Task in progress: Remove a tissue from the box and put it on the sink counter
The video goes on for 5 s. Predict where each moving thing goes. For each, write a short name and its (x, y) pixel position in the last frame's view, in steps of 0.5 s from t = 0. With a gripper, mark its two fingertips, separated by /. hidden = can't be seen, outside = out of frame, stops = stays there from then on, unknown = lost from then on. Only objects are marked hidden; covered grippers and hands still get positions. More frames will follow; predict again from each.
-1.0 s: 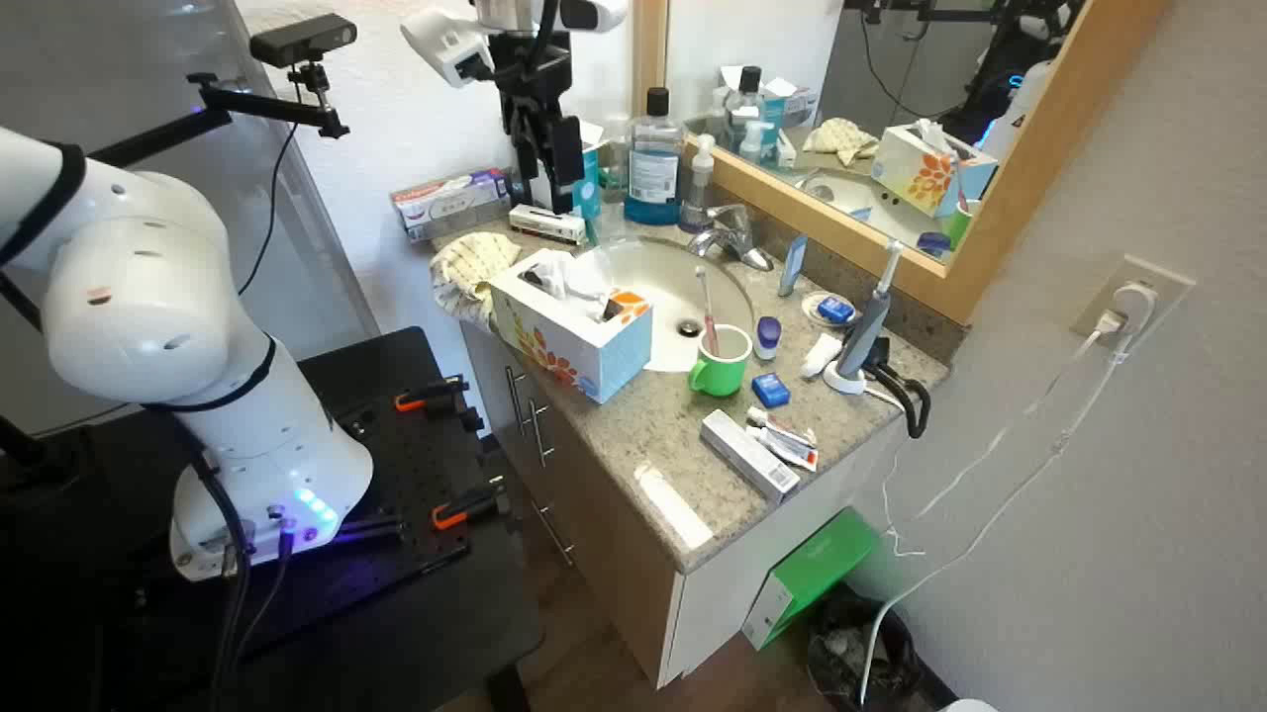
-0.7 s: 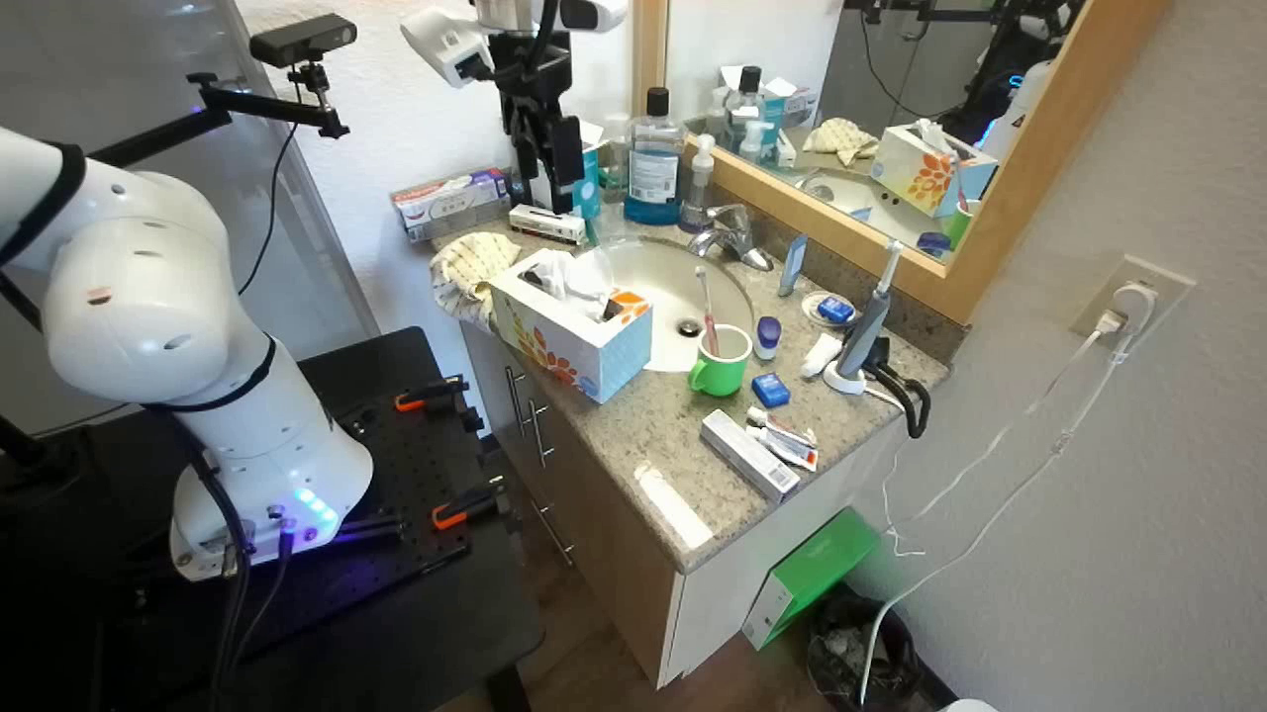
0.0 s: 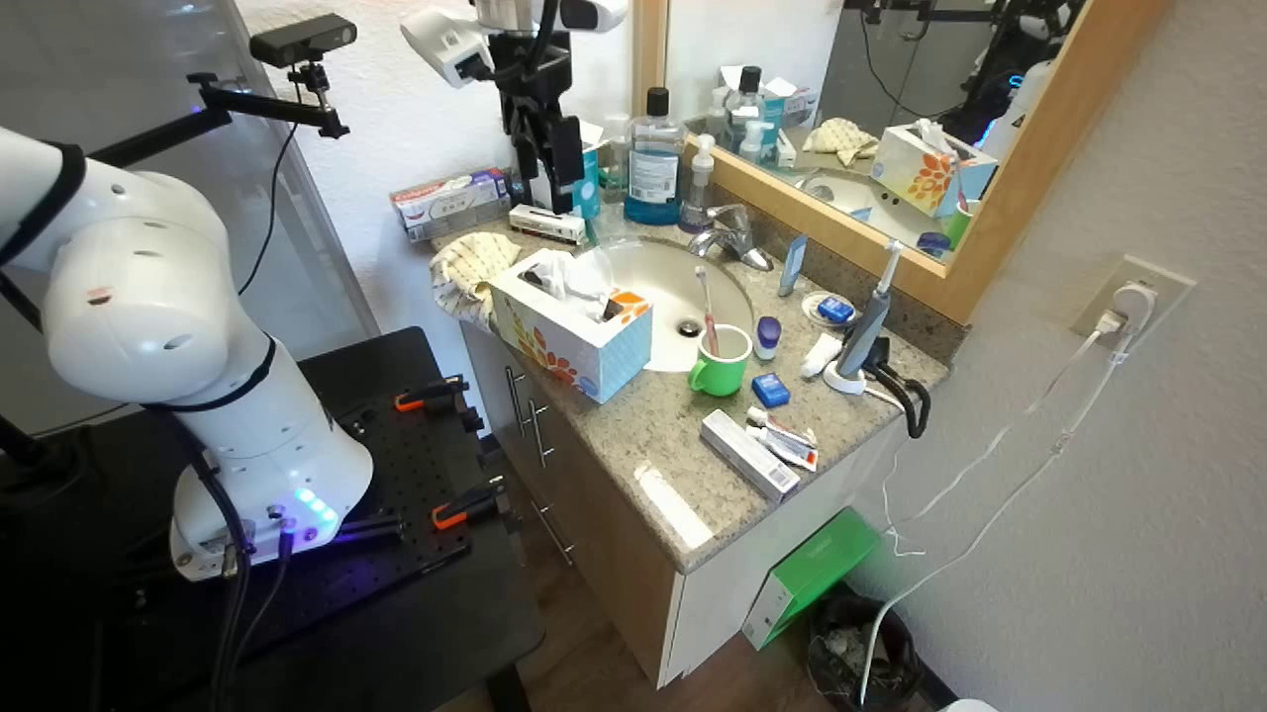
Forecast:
gripper: (564, 210)/(532, 179) (545, 204)/(518, 165) (516, 188)/(508, 138) (523, 190)/(534, 144) (531, 208)/(554, 170) (535, 225)/(558, 191) (535, 246)/(557, 214) (538, 264)/(560, 231) (537, 271)/(558, 237) (541, 279)/(562, 246) (548, 276)/(558, 260)

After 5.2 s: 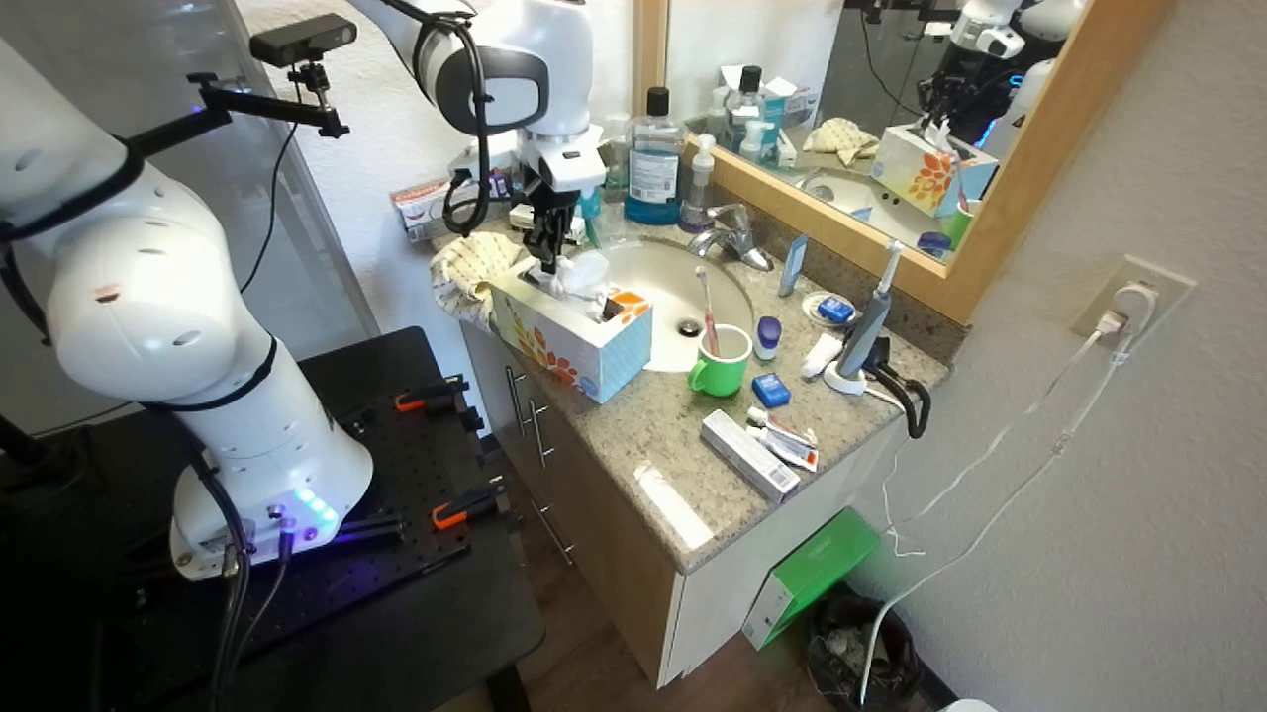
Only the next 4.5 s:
white tissue: (574, 279) (575, 264) (576, 249) (575, 214) (573, 166) (571, 118) (550, 125) (526, 144) (527, 181) (536, 221)
gripper: (551, 272)/(555, 264) (557, 253)/(557, 252) (546, 223)/(546, 222) (525, 145)/(526, 144) (504, 55)/(505, 54) (535, 44)/(535, 44) (524, 68)/(524, 68) (493, 100)/(493, 100) (487, 117)/(487, 116) (489, 124)/(484, 113)

